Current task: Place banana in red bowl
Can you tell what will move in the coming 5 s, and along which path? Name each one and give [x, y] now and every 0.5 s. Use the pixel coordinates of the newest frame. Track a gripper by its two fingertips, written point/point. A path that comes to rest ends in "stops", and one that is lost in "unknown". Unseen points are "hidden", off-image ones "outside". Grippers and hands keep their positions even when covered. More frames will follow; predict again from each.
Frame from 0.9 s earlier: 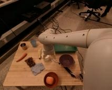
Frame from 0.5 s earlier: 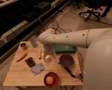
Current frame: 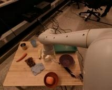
robot's right gripper: [45, 59]/[56, 58] [45, 59]/[56, 58] [45, 59]/[56, 58] [45, 58]/[55, 58] [44, 52]/[53, 50] [42, 47]/[51, 45] [37, 44]/[45, 44] [36, 47]/[43, 46] [34, 50]/[42, 49] [35, 51]/[40, 51] [38, 49]/[38, 49]

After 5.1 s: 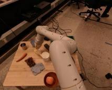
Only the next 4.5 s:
yellow banana: [38, 53] [36, 51] [34, 58] [40, 65] [45, 70] [46, 72] [47, 74] [49, 78] [52, 81] [53, 83]
robot's right gripper: [37, 49]/[38, 49] [35, 47]/[36, 47] [33, 53]/[33, 53] [38, 59]/[39, 59] [44, 65]/[45, 65] [45, 66]/[45, 66] [46, 68]/[47, 68] [47, 71]/[50, 71] [45, 75]/[55, 73] [46, 76]/[60, 74]

